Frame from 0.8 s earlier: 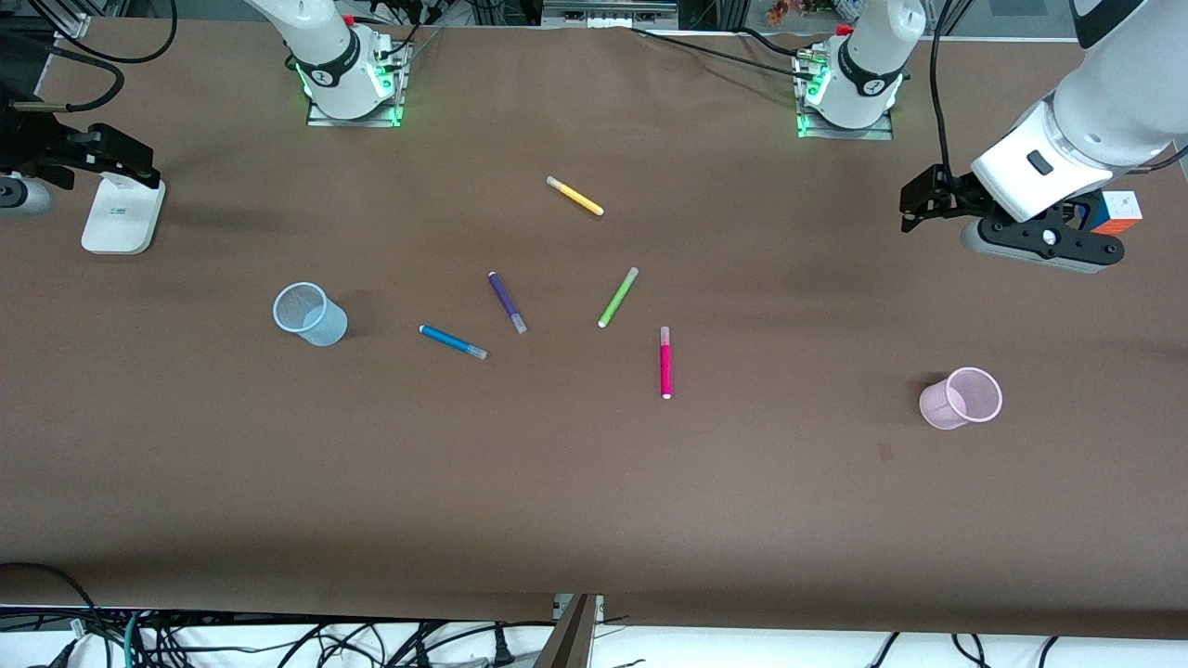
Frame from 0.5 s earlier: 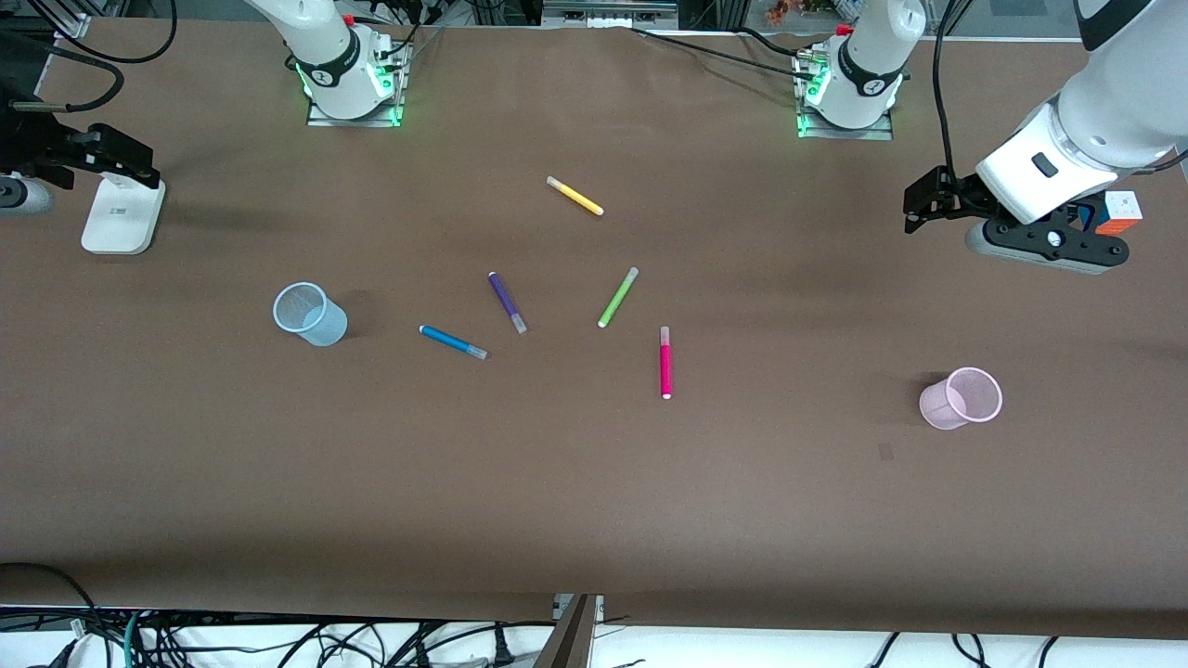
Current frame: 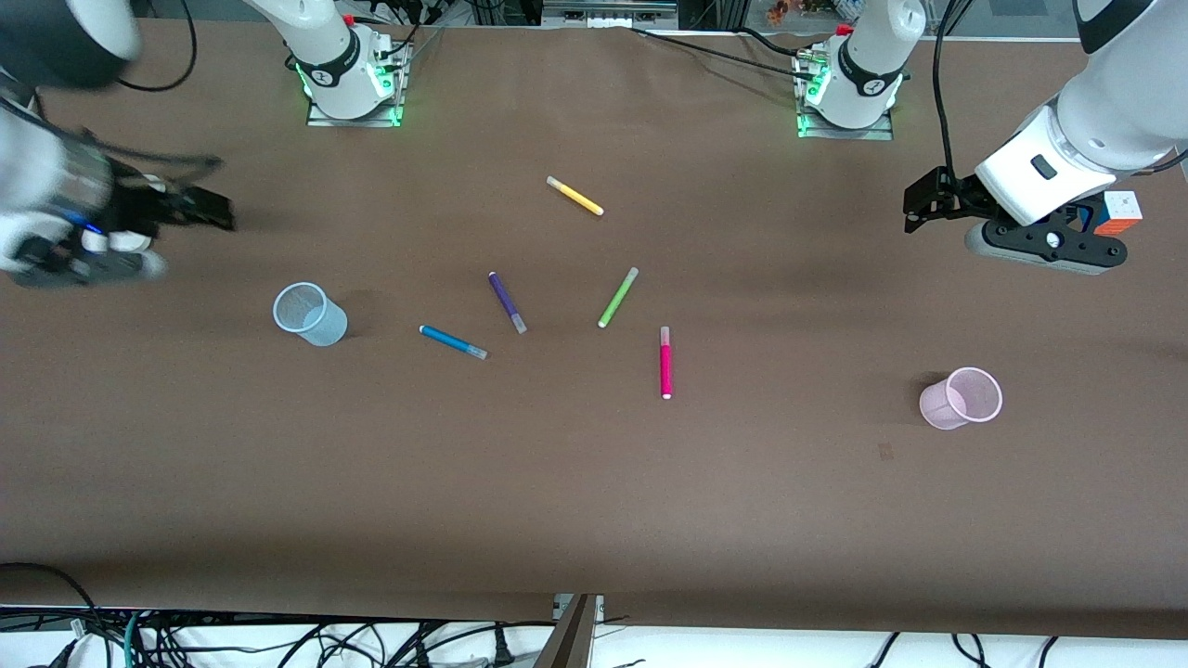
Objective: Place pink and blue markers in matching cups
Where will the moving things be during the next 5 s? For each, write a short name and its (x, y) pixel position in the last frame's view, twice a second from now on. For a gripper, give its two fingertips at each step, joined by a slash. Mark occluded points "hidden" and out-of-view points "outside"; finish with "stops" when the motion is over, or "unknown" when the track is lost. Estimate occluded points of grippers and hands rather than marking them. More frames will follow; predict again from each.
blue marker: (453, 341) (453, 341) hidden hidden hidden hidden hidden (316, 297) (304, 297) (308, 311) (310, 317)
pink marker: (665, 362) (665, 362) (665, 362) (665, 362) (665, 362) (665, 362) hidden hidden hidden (902, 412) (954, 423)
robot's left gripper: (909, 225)/(982, 239) (903, 225)/(976, 238) (774, 249)/(840, 262) (690, 309)/(746, 317) (652, 332)/(700, 339) (649, 345)/(693, 348) (659, 350)/(681, 352) (664, 352)/(674, 353) (703, 352)/(714, 353) (861, 371)/(874, 377) (979, 417)/(989, 428)
robot's right gripper: (156, 229)/(226, 223) (343, 323)/(397, 305) (414, 341)/(460, 319) (435, 357)/(477, 334) (450, 360)/(472, 346) (459, 361)/(466, 356) (379, 345)/(384, 336) (328, 302)/(328, 291) (310, 290)/(309, 280) (314, 302)/(312, 284) (279, 337)/(284, 282)

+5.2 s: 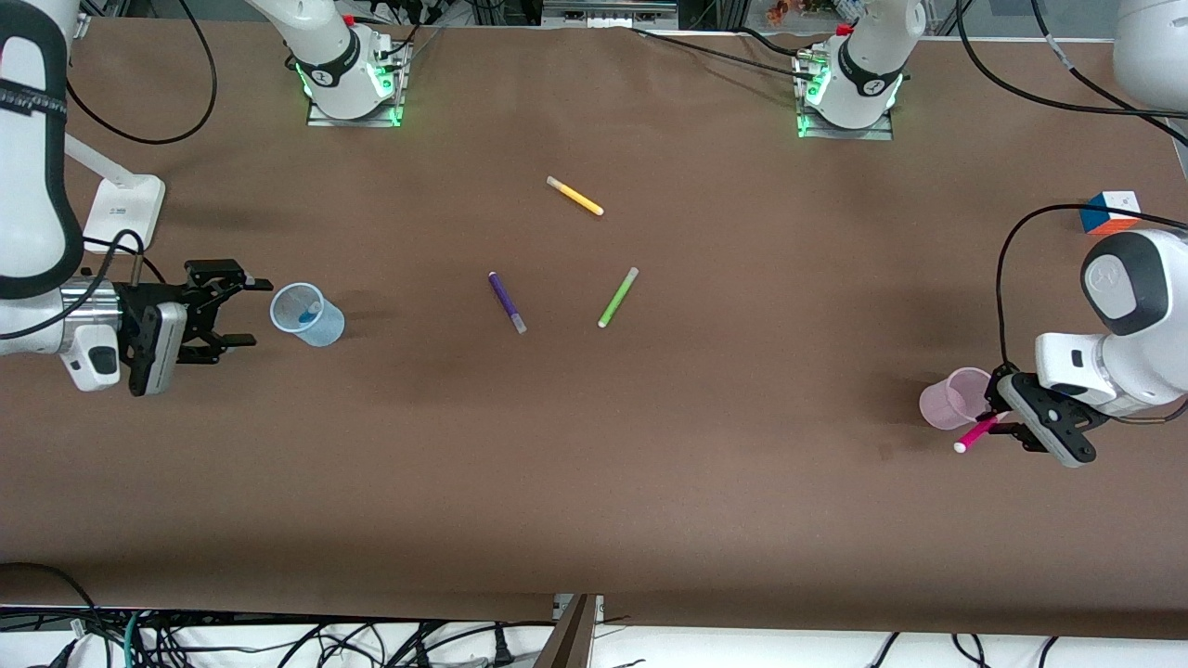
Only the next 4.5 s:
pink marker: (982, 429) (971, 416) (960, 405) stops
robot's left gripper: (983, 419)/(992, 430) (961, 401)/(968, 412) (955, 393)/(968, 412) (962, 381)/(995, 429) (988, 325)/(1036, 373) (896, 251)/(966, 276) (863, 241)/(936, 260) (864, 235)/(938, 252) (902, 225)/(979, 238) unknown
robot's right gripper: (254, 337)/(270, 287) (225, 316)/(272, 296) (194, 249)/(260, 243) (87, 165)/(165, 164) (91, 170)/(167, 171) stops

